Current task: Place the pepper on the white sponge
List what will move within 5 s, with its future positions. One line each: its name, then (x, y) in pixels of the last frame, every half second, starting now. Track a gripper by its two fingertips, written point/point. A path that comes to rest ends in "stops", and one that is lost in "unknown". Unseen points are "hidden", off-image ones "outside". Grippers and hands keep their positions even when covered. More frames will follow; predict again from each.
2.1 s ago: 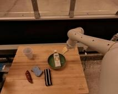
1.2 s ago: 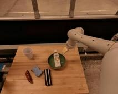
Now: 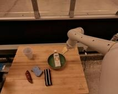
robot's right gripper: (62, 54)/(71, 49) (55, 57)/(64, 51) (43, 62)/(53, 54) (44, 62)/(53, 54) (39, 66)/(47, 56) (33, 71)/(39, 60) (31, 74)/(37, 62) (28, 76)/(35, 64) (26, 79)/(32, 66) (21, 84)/(28, 70) (21, 84)/(27, 70)

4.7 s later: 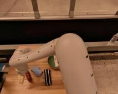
dark red pepper: (29, 77) (29, 77) (29, 77) (28, 77) (28, 77) (28, 81) (27, 79) (30, 74) (33, 73) (35, 72) (36, 72)
robot's right gripper: (21, 84)/(27, 70) (21, 85)/(27, 71) (20, 87)/(26, 73) (20, 88)/(26, 75) (22, 87)/(27, 76) (24, 82)/(24, 81) (24, 80)/(24, 79) (26, 73)/(26, 72) (29, 72)/(30, 72) (31, 71)/(31, 70) (32, 72)/(34, 69)

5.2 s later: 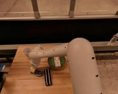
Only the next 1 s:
robot's right gripper: (32, 73)/(35, 67) (30, 74)/(37, 64) (30, 75)/(37, 64)

